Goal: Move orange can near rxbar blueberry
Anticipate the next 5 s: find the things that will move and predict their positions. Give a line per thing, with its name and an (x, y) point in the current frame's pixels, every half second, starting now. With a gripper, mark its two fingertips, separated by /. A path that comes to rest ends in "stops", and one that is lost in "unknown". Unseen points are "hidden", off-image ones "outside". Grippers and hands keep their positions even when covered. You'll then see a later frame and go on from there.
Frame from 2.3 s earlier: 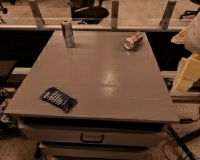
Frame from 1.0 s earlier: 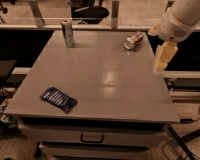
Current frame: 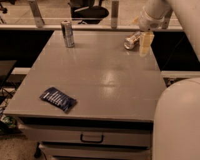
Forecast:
orange can: (133, 40) (133, 40) (133, 40) (133, 40) (133, 40) (133, 40) (133, 40) (133, 40) (133, 40) (133, 40) (129, 38)
robot gripper: (142, 55)/(131, 24) (146, 52)/(131, 19) (147, 52)/(128, 21) (148, 53)/(123, 25) (148, 53)/(123, 25) (148, 51)/(123, 25) (147, 51)/(122, 28) (144, 51)/(119, 30) (140, 51)/(118, 34) (136, 48)/(121, 37) (132, 47)/(119, 37)

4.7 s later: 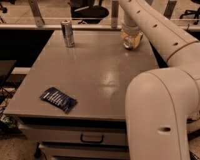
orange can: (133, 40) (128, 38) (125, 42) (123, 45) (122, 46) (122, 52) (116, 59) (106, 61) (94, 64) (88, 72) (83, 76)
robot gripper: (135, 48)/(122, 38) (132, 47)/(118, 37) (130, 51)/(114, 42) (129, 54)/(111, 46) (129, 55)/(110, 47) (130, 60)/(110, 53) (126, 67)/(104, 62) (116, 69)/(96, 66) (106, 69)/(86, 70) (100, 76)/(80, 79) (96, 81)/(76, 84)

